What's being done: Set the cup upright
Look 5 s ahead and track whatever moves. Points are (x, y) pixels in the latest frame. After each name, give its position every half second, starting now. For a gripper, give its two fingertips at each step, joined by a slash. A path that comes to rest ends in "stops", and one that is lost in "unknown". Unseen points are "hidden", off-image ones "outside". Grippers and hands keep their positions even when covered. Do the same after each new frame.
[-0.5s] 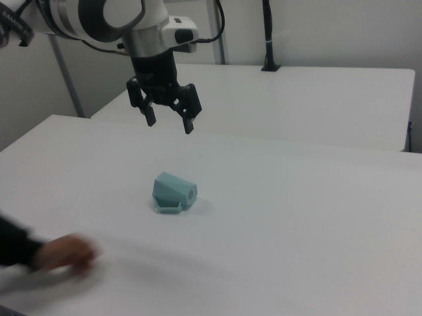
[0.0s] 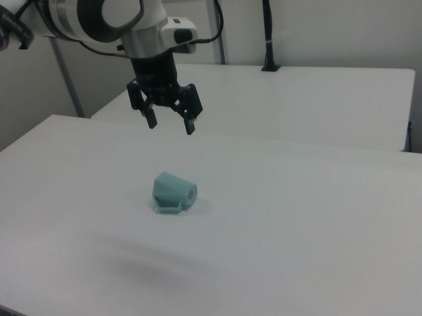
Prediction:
teal cup with handle: (175, 192) (175, 192) (175, 192) (175, 192) (175, 192) (175, 192) (176, 192) (167, 187) (151, 178) (143, 175) (153, 181)
gripper: (190, 129)/(155, 124) (169, 131)/(140, 129) (152, 139)/(135, 146) (151, 161)/(138, 173) (162, 167)/(150, 179) (170, 174)/(162, 182) (172, 174)/(169, 177) (171, 172)/(168, 175) (152, 152)/(150, 153) (150, 170)/(148, 169) (167, 174)/(165, 172)

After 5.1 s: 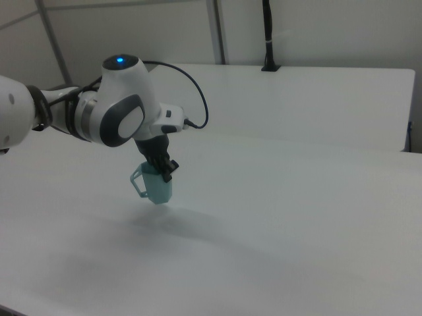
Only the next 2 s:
teal cup with handle: (156, 182) (159, 188) (162, 193) (164, 197) (164, 197)
gripper: (169, 179)/(167, 178) (172, 189)/(170, 187) (180, 193)/(174, 187) (186, 193)/(167, 177) (178, 151)/(154, 136)

